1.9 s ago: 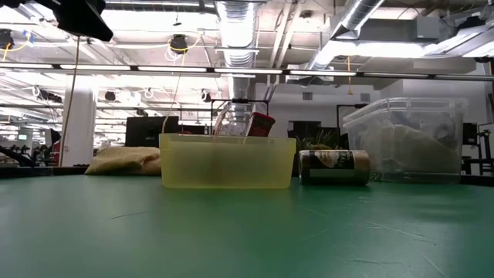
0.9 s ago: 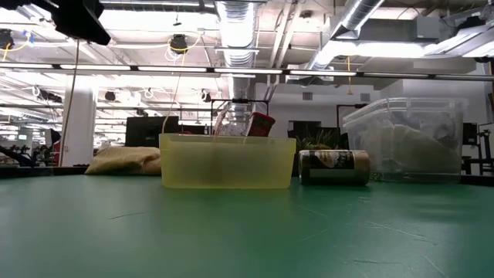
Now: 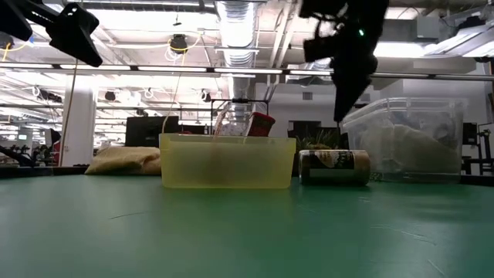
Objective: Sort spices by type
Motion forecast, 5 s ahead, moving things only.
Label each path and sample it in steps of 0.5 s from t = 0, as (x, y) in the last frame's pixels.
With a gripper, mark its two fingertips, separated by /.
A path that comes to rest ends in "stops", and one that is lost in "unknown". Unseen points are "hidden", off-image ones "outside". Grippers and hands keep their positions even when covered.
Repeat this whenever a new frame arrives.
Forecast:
cylindrical spice jar with dark label: (334, 168) (334, 168) (334, 168) (334, 168) (333, 168) (331, 155) (324, 93) (305, 60) (289, 45) (287, 37) (285, 38)
robot's left gripper: (99, 64)/(38, 41) (119, 59)/(80, 32) (137, 37)/(112, 2) (137, 39)/(113, 8) (132, 47)/(108, 20) (139, 50)/(119, 29) (191, 50)/(183, 48) (240, 25)/(242, 50) (277, 24)/(271, 65) (275, 33)/(272, 63) (273, 42)/(272, 68)
robot's right gripper: (335, 120)/(335, 117) (342, 126)/(338, 126) (340, 125)/(335, 123) (347, 136)/(342, 134) (357, 179)/(347, 171) (357, 179)/(347, 173) (354, 102)/(345, 108) (314, 47)/(321, 76) (296, 22)/(305, 59) (296, 11)/(303, 52) (295, 14)/(302, 55)

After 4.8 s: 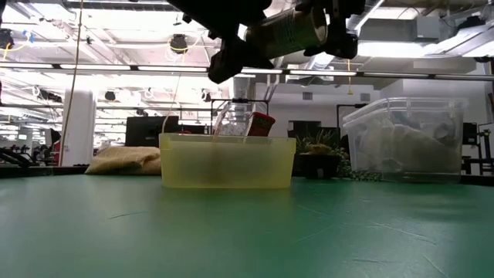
cylindrical spice jar with dark label: (286, 32) (284, 46) (282, 60) (281, 64) (281, 50) (283, 38) (287, 30) (290, 25) (309, 17) (404, 7) hidden
robot's left gripper: (275, 35)/(273, 62) (271, 50)/(271, 74) (271, 74)/(270, 95) (271, 76)/(272, 85) (268, 75)/(268, 81) (271, 70)/(273, 74) (278, 57)/(282, 60) (281, 51)/(285, 55) (273, 48)/(278, 51) (242, 34)/(239, 23) (229, 27)/(221, 14)
robot's right gripper: (294, 12)/(302, 54) (291, 13)/(297, 53) (306, 30)/(311, 60) (320, 13)/(305, 15) (308, 19)/(293, 12) (303, 11)/(293, 12) (299, 10)/(291, 13) (293, 12)/(287, 15) (307, 16)/(300, 21) outside outside

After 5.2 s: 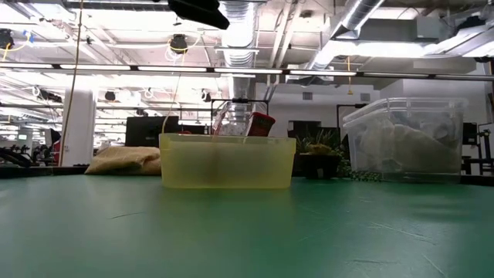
robot's left gripper: (228, 26)/(219, 10) (227, 24)/(221, 3) (220, 28)/(212, 5) (218, 29)/(210, 8) (215, 33)/(207, 13) (212, 37)/(203, 18) (212, 37)/(203, 19) (212, 37)/(203, 17) (201, 25)/(187, 6) (165, 36)/(149, 18) (135, 77)/(118, 60)
robot's right gripper: outside outside outside outside outside outside outside outside outside/(445, 9) (379, 7)/(363, 36) (344, 27)/(334, 47)

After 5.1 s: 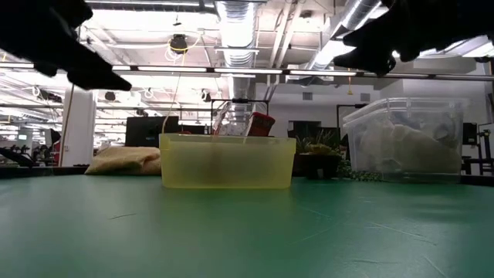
robot's left gripper: (131, 85)/(114, 70) (134, 91)/(127, 80) (154, 93)/(158, 84) (155, 94)/(157, 89) (154, 96)/(156, 92) (155, 110)/(161, 110) (150, 107)/(159, 108) (151, 114)/(154, 116) (156, 110)/(160, 107) (161, 101)/(166, 95) (165, 92)/(164, 84)
robot's right gripper: (342, 39)/(333, 58) (336, 46)/(330, 66) (276, 79)/(285, 89) (243, 111)/(252, 118) (234, 115)/(243, 121) (229, 102)/(238, 108) (250, 91)/(256, 94) (265, 104)/(252, 86) (273, 103)/(266, 94) (252, 90)/(265, 98) (239, 81)/(259, 99)

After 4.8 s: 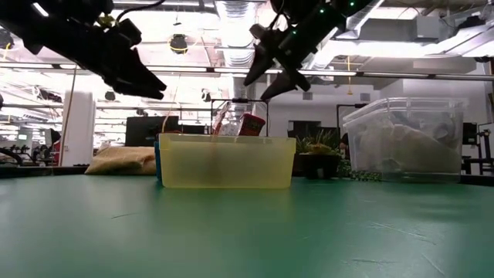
red spice tin: (249, 134) (249, 134) (249, 134) (249, 134) (248, 131) (246, 127) (245, 113) (245, 97) (231, 104) (217, 111) (204, 119)
robot's left gripper: (163, 96)/(165, 89) (166, 88)/(163, 80) (165, 88)/(159, 80) (165, 88)/(158, 79) (166, 86)/(158, 76) (166, 85)/(158, 75) (164, 89)/(156, 80) (164, 90)/(157, 80) (154, 104)/(154, 98) (147, 93)/(151, 84) (146, 94)/(152, 83)
robot's right gripper: (244, 84)/(260, 99) (236, 87)/(261, 109) (233, 101)/(260, 120) (243, 105)/(273, 120) (231, 123)/(263, 137) (233, 121)/(251, 130) (235, 96)/(252, 105) (242, 88)/(252, 95) (208, 71)/(207, 71) (210, 114)/(204, 110) (215, 121)/(207, 117)

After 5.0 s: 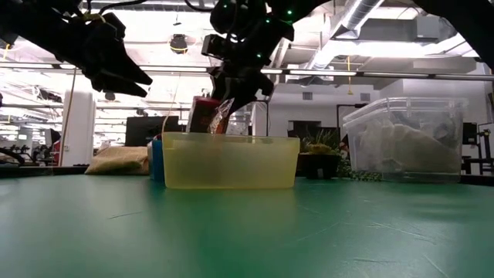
red spice tin: (204, 119) (203, 118) (202, 118) (201, 118) (202, 123) (202, 135) (202, 147) stops
robot's right gripper: (215, 121)/(207, 117) (214, 121)/(205, 117) (215, 122)/(205, 118) (213, 121)/(205, 118) (213, 123)/(210, 120) (213, 120)/(204, 119) (212, 141)/(207, 141) (209, 144)/(202, 143) (198, 110)/(193, 110) (195, 137)/(194, 134) (212, 121)/(217, 123)

